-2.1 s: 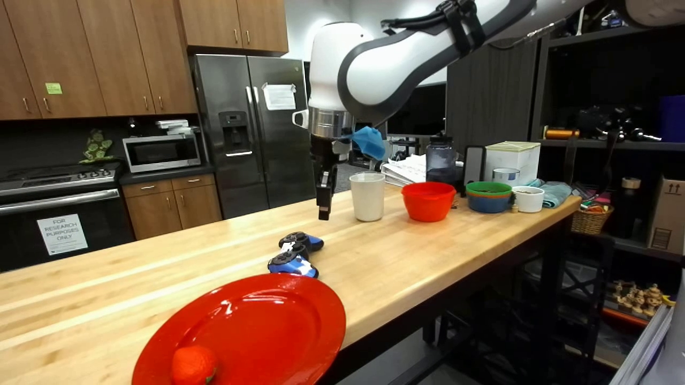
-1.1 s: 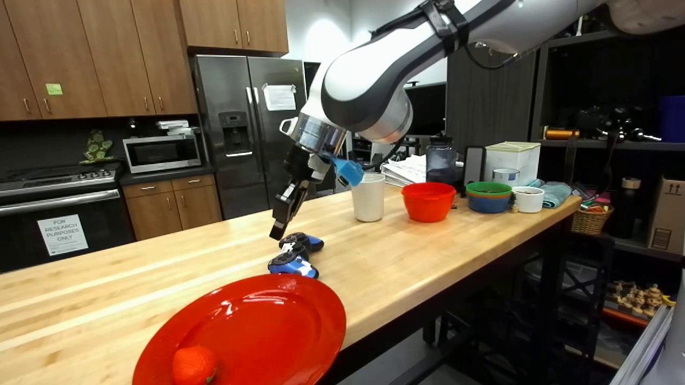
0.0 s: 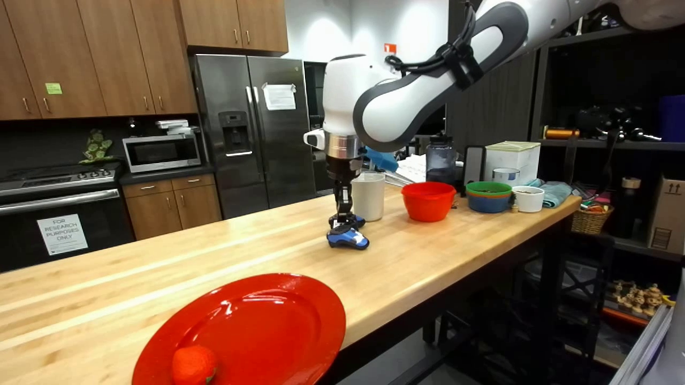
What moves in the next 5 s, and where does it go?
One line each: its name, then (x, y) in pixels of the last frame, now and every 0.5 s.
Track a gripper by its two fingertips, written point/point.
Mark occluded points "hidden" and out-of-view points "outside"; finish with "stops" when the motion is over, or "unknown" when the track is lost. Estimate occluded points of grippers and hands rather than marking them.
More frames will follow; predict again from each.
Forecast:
blue and white game controller: (347, 232) (369, 229) (379, 228) stops
gripper: (340, 221)/(340, 222) (369, 218)/(369, 218) (381, 215)/(381, 215) (365, 205)/(364, 212) (357, 195)/(352, 209) (357, 195)/(352, 209) (356, 194)/(351, 211) (337, 195)/(329, 214) (307, 200)/(299, 217) (275, 211)/(269, 222) (251, 227)/(251, 232)

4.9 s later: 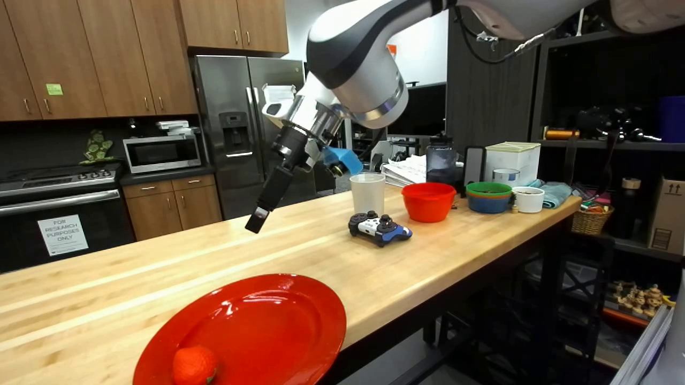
red plate: (242, 338) (242, 338) (242, 338) (242, 338) (242, 338) (242, 338) (255, 335) (294, 315) (329, 283) (342, 265) (350, 260)
red toy strawberry: (194, 366) (194, 366) (194, 366) (194, 366) (194, 366) (194, 366) (213, 360) (279, 335) (324, 296) (326, 277) (330, 271)
gripper: (255, 223)/(253, 230) (258, 244)/(260, 245) (271, 253)/(272, 253) (268, 281)/(268, 281) (273, 300)/(273, 300) (289, 307)/(290, 308) (302, 302)/(302, 303) (313, 284)/(313, 284) (333, 260)/(334, 260) (355, 248)/(355, 248) (373, 244)/(373, 244)

